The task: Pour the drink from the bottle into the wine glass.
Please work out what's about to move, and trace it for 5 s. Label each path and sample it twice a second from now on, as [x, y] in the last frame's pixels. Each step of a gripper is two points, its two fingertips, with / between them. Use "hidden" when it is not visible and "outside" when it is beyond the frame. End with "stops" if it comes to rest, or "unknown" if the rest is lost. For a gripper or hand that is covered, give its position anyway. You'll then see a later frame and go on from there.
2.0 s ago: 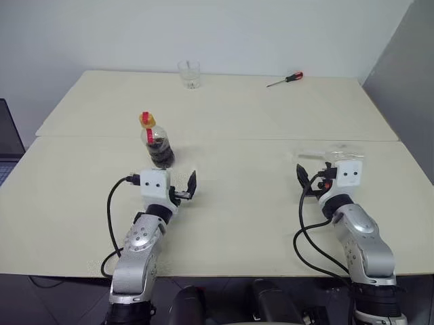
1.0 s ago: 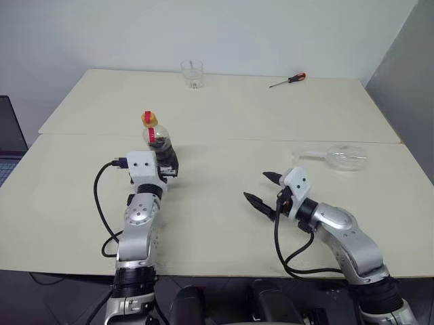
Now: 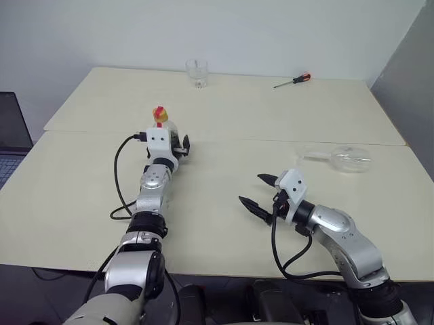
plastic bottle of dark drink: [167, 137] [173, 133] [194, 145] [221, 160] [224, 161] [232, 162] [236, 164] [242, 167] [245, 172] stops
yellow bottle cap with red tape: [160, 114] [167, 111] [190, 122] [222, 135] [227, 137] [234, 138] [237, 141] [243, 144] [248, 148] stops
left gripper: [152, 134]/[186, 134] [159, 129]/[186, 129] [185, 139]/[207, 142] [215, 151]/[235, 158] [218, 150]/[239, 158] [229, 151]/[247, 160] [239, 155]/[253, 166] [249, 160]/[260, 173] [256, 166]/[265, 180] stops
right gripper: [238, 196]/[257, 175] [239, 197]/[257, 176] [231, 172]/[252, 154] [222, 140]/[246, 127] [222, 136]/[245, 127] [224, 139]/[240, 131] [239, 148]/[256, 135] [251, 159]/[272, 140] [249, 160]/[269, 139] [237, 156]/[258, 137] [240, 153]/[252, 142]

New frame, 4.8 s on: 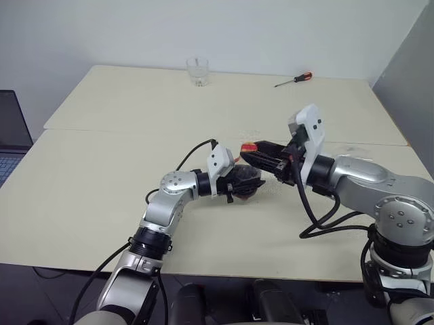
yellow bottle cap with red tape: [249, 150] [247, 149] [243, 153] [244, 151] [246, 147] [247, 146] [247, 145] [249, 149] [251, 156] [253, 159] [256, 155]
right gripper: [240, 154]/[253, 143] [239, 153]/[250, 142] [239, 159]/[242, 144] [241, 164]/[240, 135] [243, 160]/[252, 128] [234, 150]/[256, 130] [236, 147]/[252, 136] [241, 153]/[250, 142] [246, 160]/[248, 147] [250, 162]/[249, 147] [251, 145]/[262, 129]

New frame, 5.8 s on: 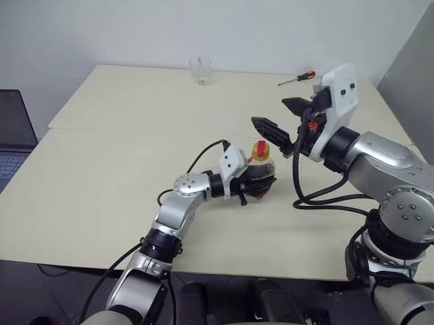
right gripper: [252, 118]/[281, 100] [246, 128]/[275, 114] [239, 137]/[267, 126] [244, 142]/[270, 131] [256, 155]/[280, 143] [262, 162]/[285, 148] [252, 152]/[276, 137] [241, 142]/[267, 126] [240, 140]/[265, 125] [246, 148]/[271, 131] [245, 152]/[268, 135]

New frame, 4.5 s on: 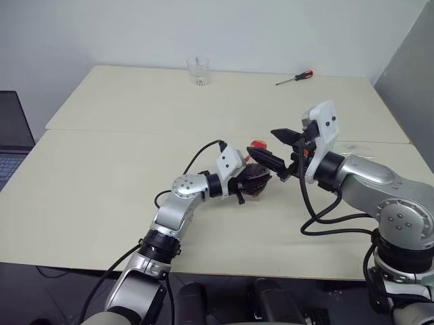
plastic bottle of dark drink: [255, 172] [255, 172] [255, 172] [255, 172] [254, 171] [254, 171] [255, 170] [254, 169] [246, 164] [239, 160] [240, 160]
yellow bottle cap with red tape: [258, 148] [258, 148] [258, 148] [257, 147] [257, 147] [257, 146] [257, 145] [256, 143] [303, 148] [348, 161] [378, 198]
left gripper: [261, 163]/[272, 176] [261, 163]/[272, 176] [261, 163]/[272, 176] [260, 163]/[271, 176] [260, 162]/[271, 175] [260, 162]/[271, 175] [261, 162]/[272, 174] [260, 160]/[271, 173] [249, 155]/[262, 167] [240, 150]/[255, 162] [242, 150]/[257, 162]
right gripper: [246, 148]/[271, 131] [245, 152]/[268, 135] [244, 152]/[266, 134] [246, 150]/[267, 133] [247, 148]/[268, 131] [249, 148]/[260, 134] [252, 148]/[255, 135] [253, 147]/[251, 133] [297, 149]/[301, 141] [340, 159]/[348, 156] [371, 192]/[384, 188]

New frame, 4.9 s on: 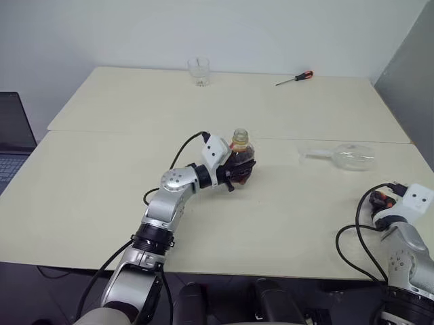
plastic bottle of dark drink: [240, 159] [241, 162] [193, 136] [143, 145] [125, 150] [124, 150] [125, 150] [121, 152] [118, 153] stops
left gripper: [241, 150]/[256, 162] [244, 152]/[258, 165] [186, 130]/[206, 135] [133, 139]/[155, 139] [117, 146]/[142, 144] [136, 158]/[163, 161] [173, 177]/[198, 187] [211, 170]/[228, 191] [228, 163]/[241, 190] stops
right gripper: [371, 196]/[379, 192] [371, 176]/[406, 173] [296, 169]/[320, 154] [255, 168]/[274, 147] [249, 170]/[266, 149] [260, 168]/[278, 152] [277, 163]/[298, 156] [301, 151]/[321, 158] [312, 142]/[327, 163] [315, 144]/[323, 167] [317, 142]/[321, 158]

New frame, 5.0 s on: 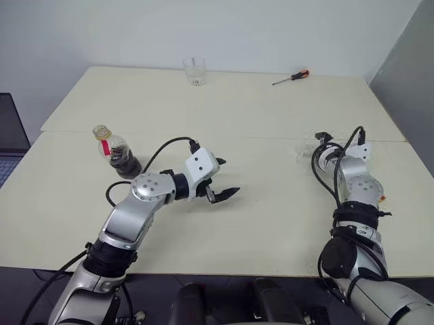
clear wine glass: [338, 153] [334, 133] [294, 136] [253, 139] [230, 148] [230, 148] [230, 149] stops
left gripper: [227, 161]/[241, 188] [218, 165]/[234, 190] [203, 172]/[220, 195] [187, 179]/[207, 199] [176, 183]/[197, 202] [165, 189]/[188, 205] [155, 194]/[179, 209] [131, 197]/[159, 208] [120, 182]/[153, 189] [109, 167]/[147, 171] [105, 155]/[144, 156]
right gripper: [317, 142]/[321, 158] [313, 140]/[317, 145] [277, 147]/[283, 149] [242, 155]/[250, 153] [223, 163]/[233, 157] [235, 167]/[246, 154] [248, 171]/[259, 152] [258, 156]/[270, 130] [247, 148]/[258, 119] [236, 141]/[246, 109] [229, 135]/[238, 102]

